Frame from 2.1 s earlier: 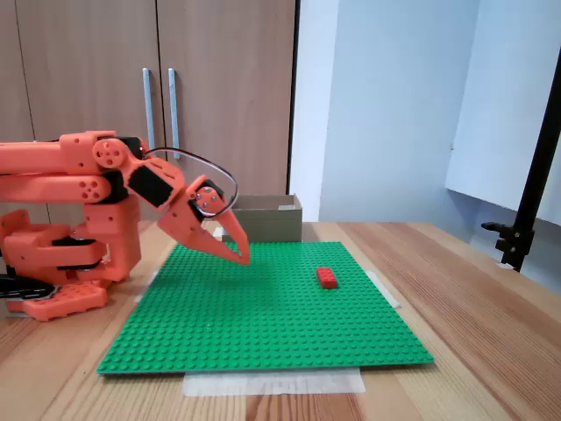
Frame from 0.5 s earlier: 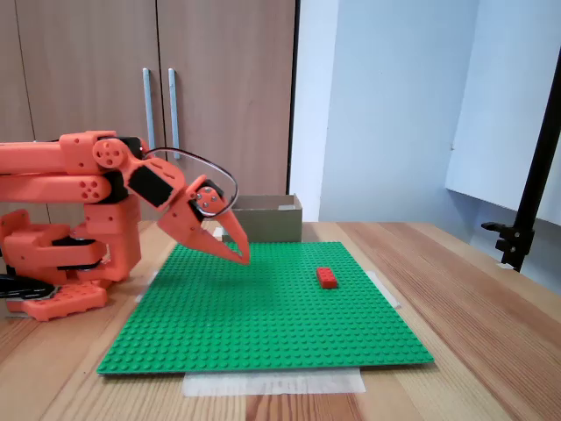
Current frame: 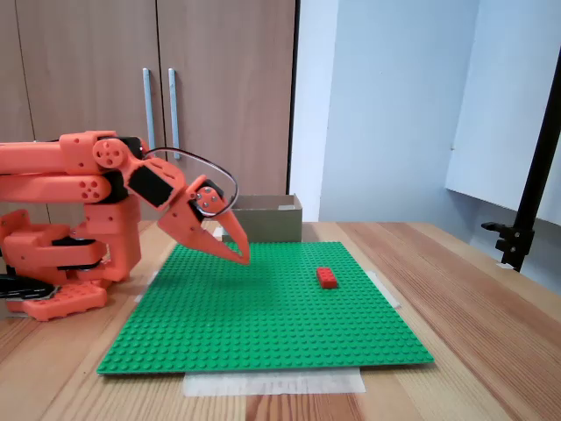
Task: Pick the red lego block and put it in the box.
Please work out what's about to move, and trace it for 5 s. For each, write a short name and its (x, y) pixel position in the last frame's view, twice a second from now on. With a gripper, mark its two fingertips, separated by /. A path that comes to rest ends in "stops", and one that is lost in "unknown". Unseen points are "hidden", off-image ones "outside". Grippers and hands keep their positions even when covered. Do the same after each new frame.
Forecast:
gripper: (237, 285)/(237, 285) (237, 285)/(237, 285) (237, 285)/(237, 285) (237, 285)/(237, 285) (237, 285)/(237, 285) (237, 285)/(237, 285) (247, 263)/(247, 263) (265, 244)/(265, 244) (292, 237)/(293, 237) (320, 239)/(320, 239) (331, 249)/(331, 249)

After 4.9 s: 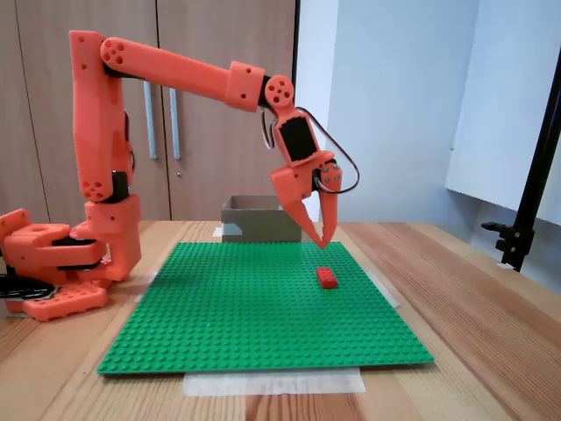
red lego block: (326, 277) (326, 277) (326, 277) (326, 277) (326, 277) (326, 277) (326, 277) (326, 277) (325, 277) (322, 274) (332, 229)
gripper: (330, 249)/(330, 249) (333, 253)/(336, 253) (325, 265)/(355, 258) (319, 274)/(350, 269) (320, 278)/(350, 271) (321, 280)/(347, 274) (321, 283)/(340, 278) (323, 285)/(337, 281) (323, 285)/(334, 282) (320, 281)/(331, 278) (331, 239)/(342, 236)

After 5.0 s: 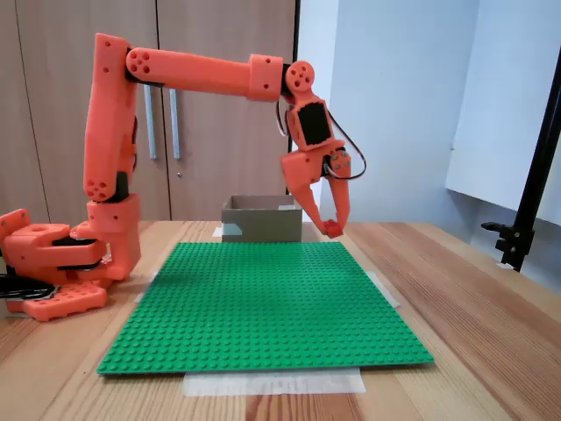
red lego block: (332, 229) (324, 187) (306, 184) (288, 180) (269, 177) (266, 185) (264, 193) (263, 196) hidden hidden hidden
gripper: (331, 239)/(342, 236) (325, 195)/(334, 191) (300, 178)/(308, 174) (274, 171)/(281, 167) (268, 181)/(274, 177) (264, 194)/(270, 190) (262, 196)/(268, 193) (261, 197)/(270, 192) (260, 188)/(268, 182) (275, 170)/(275, 170) (285, 186)/(285, 186)

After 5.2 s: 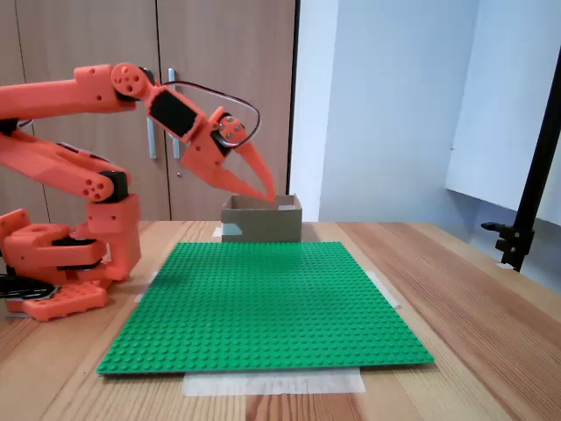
gripper: (278, 201)/(278, 200) (264, 246)/(264, 246) (254, 268)/(254, 268) (254, 273)/(254, 273) stops

